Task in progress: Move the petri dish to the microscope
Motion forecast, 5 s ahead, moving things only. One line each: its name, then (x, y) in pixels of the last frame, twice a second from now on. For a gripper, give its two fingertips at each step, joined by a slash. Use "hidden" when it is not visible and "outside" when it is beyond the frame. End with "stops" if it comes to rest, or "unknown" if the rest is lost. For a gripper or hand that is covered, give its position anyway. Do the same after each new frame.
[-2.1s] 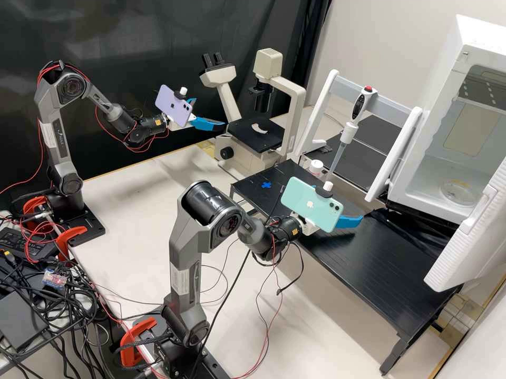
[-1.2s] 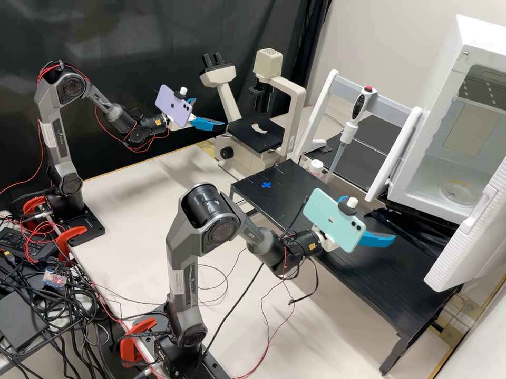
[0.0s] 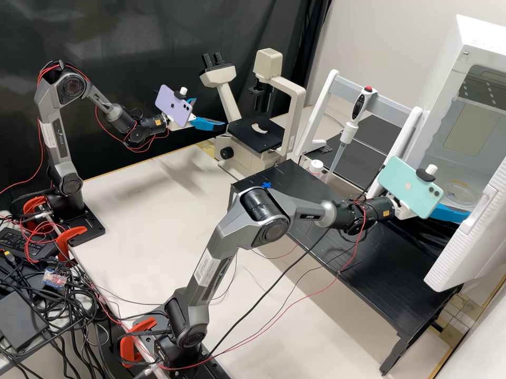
robot's right gripper: (468, 216)/(425, 177) (478, 218)/(435, 183) (480, 217)/(436, 182) (473, 207)/(428, 173) (472, 209)/(426, 176) (472, 207)/(445, 186) (473, 207)/(444, 186) (473, 207)/(445, 187) (474, 208)/(445, 188) (477, 210)/(448, 190) (488, 214)/(458, 193)

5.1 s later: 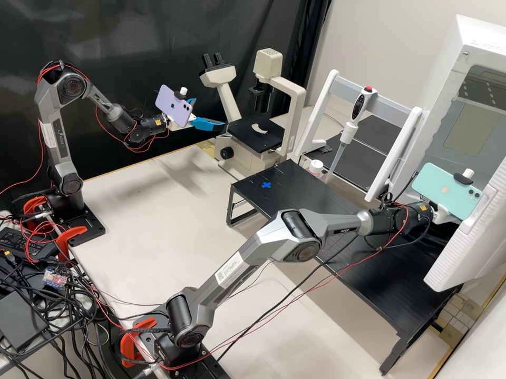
robot's right gripper: (488, 213)/(459, 192) (488, 212)/(458, 191) (482, 204)/(451, 183) (479, 206)/(449, 186) (469, 207)/(439, 187) (478, 213)/(430, 181) (476, 214)/(429, 181) (472, 214)/(426, 181) (469, 205)/(440, 185) stops

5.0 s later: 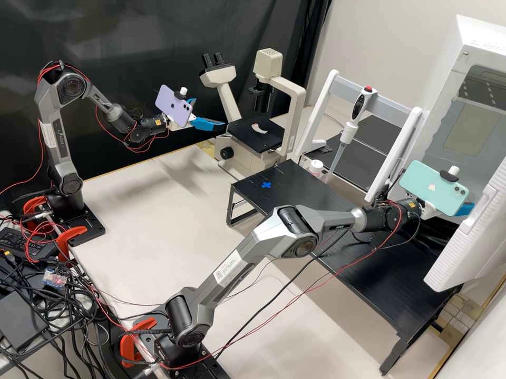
clear petri dish: (459, 193) (459, 193) hidden hidden hidden (449, 201) (428, 201) (398, 197) (338, 179) (298, 167) (272, 156)
robot's right gripper: (472, 207)/(443, 187) (472, 208)/(443, 188) (475, 210)/(446, 189) (489, 215)/(460, 193) (490, 211)/(461, 189) (468, 216)/(438, 194) (450, 222)/(419, 199) (417, 211)/(384, 190) (358, 191)/(325, 176) (309, 172)/(275, 164) (273, 156)/(240, 153)

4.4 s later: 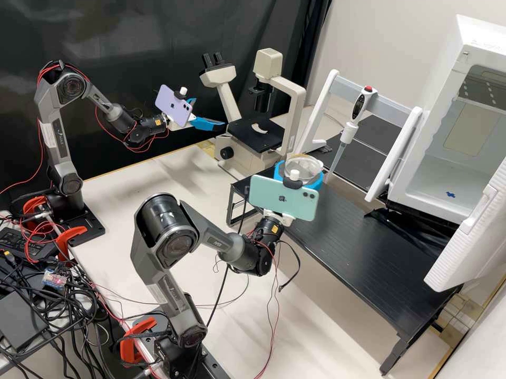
clear petri dish: (303, 170) (277, 158) (251, 147) (244, 140) (244, 142) hidden hidden hidden hidden hidden hidden
robot's right gripper: (320, 178)/(287, 167) (278, 159)/(245, 156) (271, 149)/(239, 147) (263, 142)/(231, 141) (262, 143)/(233, 141) (260, 141)/(232, 138) (268, 138)/(241, 133) (270, 136)/(243, 131) (275, 133)/(248, 127) (273, 131)/(247, 125) (271, 130)/(245, 125)

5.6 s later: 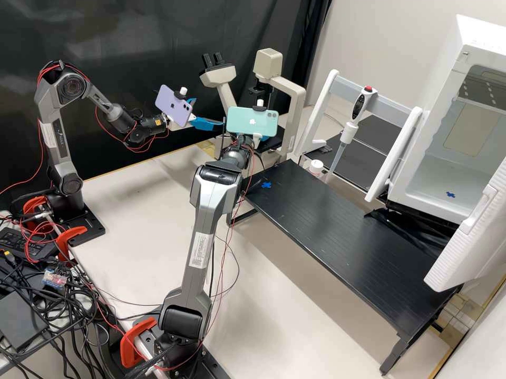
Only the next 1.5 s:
robot's right gripper: (278, 133)/(236, 125) (275, 136)/(233, 126) (272, 138)/(226, 128) (287, 153)/(238, 140)

